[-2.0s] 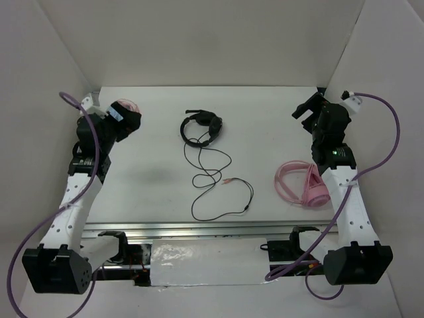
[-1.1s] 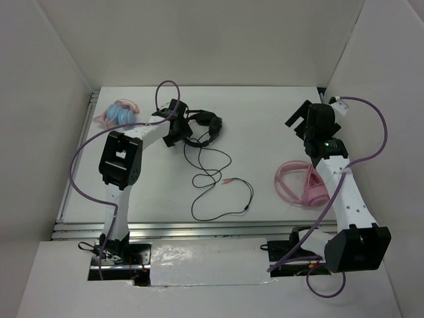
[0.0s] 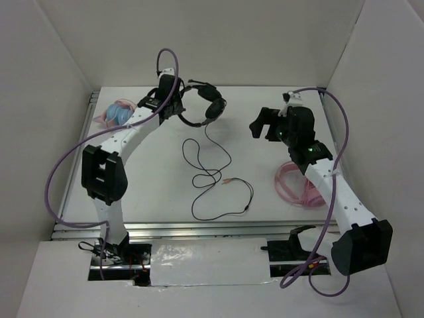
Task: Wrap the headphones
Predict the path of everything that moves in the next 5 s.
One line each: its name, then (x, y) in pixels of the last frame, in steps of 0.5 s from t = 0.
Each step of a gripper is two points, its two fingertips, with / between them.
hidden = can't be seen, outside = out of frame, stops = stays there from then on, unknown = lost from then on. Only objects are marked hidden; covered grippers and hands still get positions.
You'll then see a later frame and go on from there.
black headphones with cable: (203, 105) (192, 47) (151, 14) (139, 19) (135, 21) (131, 21) (140, 46) (187, 128) (200, 135) (212, 161) (211, 167)
robot's left gripper: (176, 108)/(178, 108) (158, 50)/(160, 49) (106, 14)/(109, 14) (95, 25)/(98, 24) (96, 29)/(98, 28) (88, 28)/(90, 27) (108, 41)/(109, 40) (159, 121)/(160, 121) (175, 117)/(176, 117) (192, 141)/(193, 142) (188, 150)/(190, 151)
robot's right gripper: (250, 125)/(271, 127) (229, 144)/(247, 138) (188, 151)/(205, 145) (193, 174)/(209, 161) (209, 185)/(224, 174) (194, 156)/(196, 155) (211, 171)/(211, 171) (243, 110)/(243, 110) (239, 104)/(239, 104) (239, 77)/(239, 77) (276, 61)/(276, 61)

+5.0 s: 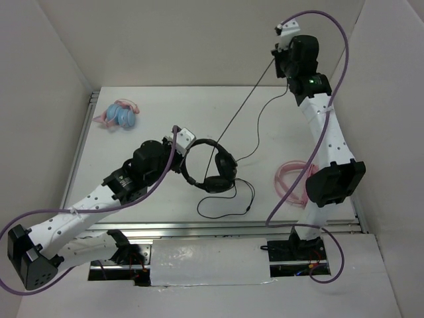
black headphones with cable: (211, 167) (211, 160) (208, 97) (193, 65) (177, 40) (161, 33) (144, 57) (151, 82) (195, 139) (219, 174) (212, 161)
robot's left gripper: (188, 149)/(189, 150) (187, 138)/(189, 139) (166, 81)/(168, 81) (157, 63)/(159, 63) (130, 41)/(132, 40) (117, 38)/(119, 37) (108, 67)/(109, 67) (122, 91)/(124, 91) (173, 141)/(174, 141) (199, 156)/(200, 157) (188, 145)/(189, 146)
robot's right gripper: (279, 61)/(279, 61) (265, 97)/(265, 97) (215, 122)/(215, 122) (184, 156)/(185, 155) (171, 158)/(171, 158) (196, 190)/(196, 190) (231, 182)/(231, 182) (239, 162)/(239, 162) (248, 114)/(248, 114) (249, 75)/(249, 75) (249, 87)/(249, 87)

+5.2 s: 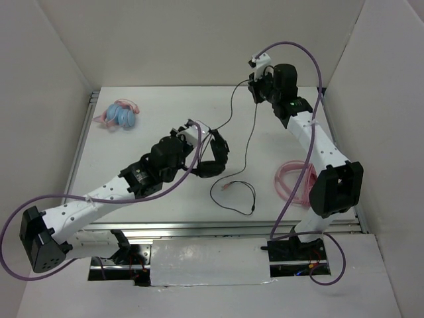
black headphones with cable: (207, 154) (209, 133) (212, 124) (221, 152) (221, 119) (195, 46) (145, 24) (123, 43) (128, 63) (168, 115) (209, 167)
robot's left gripper: (182, 134)/(183, 135) (182, 111)/(183, 112) (184, 110)/(186, 111) (204, 147)/(205, 148) (202, 105)/(204, 106) (154, 27)/(155, 27) (110, 23)/(112, 22) (92, 55)/(93, 54) (91, 70)/(92, 69) (145, 117)/(146, 117) (188, 150)/(189, 151)
robot's right gripper: (249, 87)/(249, 87) (229, 101)/(229, 101) (221, 111)/(221, 111) (245, 59)/(245, 59) (216, 124)/(217, 124) (164, 148)/(166, 146) (195, 191)/(195, 191) (228, 173)/(228, 173) (246, 158)/(246, 158) (265, 121)/(265, 121) (261, 84)/(261, 84)

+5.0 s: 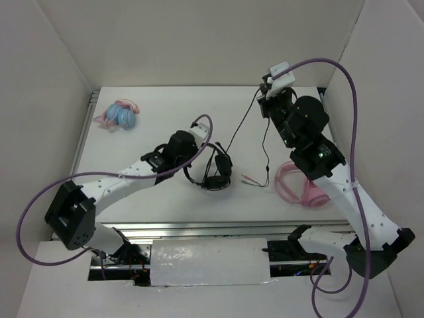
black headphones with cable: (210, 168) (214, 179) (213, 180) (214, 162) (217, 110) (213, 60) (184, 40) (151, 37) (156, 81) (194, 136) (208, 162)
robot's left gripper: (188, 150)/(189, 151) (200, 165)/(201, 166) (197, 160)/(198, 162) (195, 155)/(197, 156) (183, 93)/(185, 94) (169, 44)/(171, 44) (143, 35)/(145, 35) (105, 35)/(107, 34) (125, 93)/(126, 93) (166, 129)/(167, 129) (201, 159)/(203, 159)
robot's right gripper: (261, 84)/(261, 84) (251, 83)/(251, 83) (258, 103)/(258, 103) (254, 114)/(254, 114) (209, 124)/(209, 124) (167, 144)/(168, 143) (185, 184)/(186, 184) (213, 193)/(214, 192) (238, 154)/(240, 154) (247, 115)/(249, 114) (254, 81)/(256, 80)

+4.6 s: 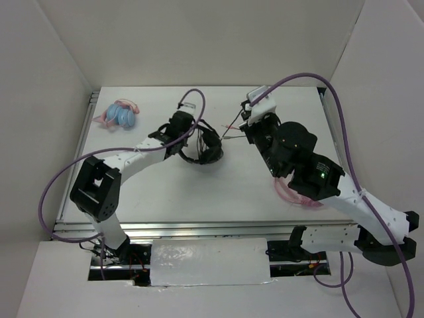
black headphones with cable: (201, 143) (209, 165) (217, 188) (215, 163) (219, 123) (213, 102) (192, 88) (178, 91) (191, 136) (210, 174) (218, 190)
robot's left gripper: (178, 136)/(179, 136) (202, 161)/(203, 162) (197, 167)/(199, 168) (190, 147)/(192, 148) (190, 92)/(192, 93) (174, 84)/(176, 85) (150, 69)/(152, 69) (138, 91)/(139, 91) (163, 134)/(165, 134) (190, 157)/(192, 158) (196, 168)/(197, 169)
robot's right gripper: (246, 107)/(248, 106) (255, 80)/(257, 79) (253, 99)/(254, 99) (243, 130)/(244, 130) (195, 144)/(200, 138) (183, 142)/(186, 138) (195, 183)/(200, 177) (219, 170)/(228, 165) (213, 138)/(222, 130) (211, 137)/(216, 126) (220, 140)/(224, 131)

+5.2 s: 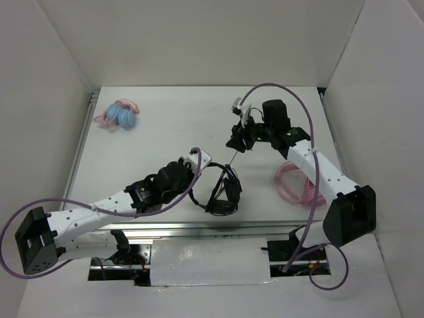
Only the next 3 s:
black headphones with cable: (217, 190) (213, 185) (197, 163) (151, 144) (119, 144) (113, 146) (113, 146)
robot's left gripper: (197, 169)/(198, 170) (192, 164)/(194, 165) (174, 153)/(175, 153) (123, 151)/(124, 151) (99, 161)/(100, 159) (92, 167)/(101, 154) (111, 157)/(127, 140)
robot's right gripper: (227, 144)/(231, 136) (223, 145)/(231, 138) (231, 113)/(243, 111) (251, 103)/(267, 105) (257, 110)/(275, 113) (260, 112)/(278, 115) (268, 117)/(287, 123)

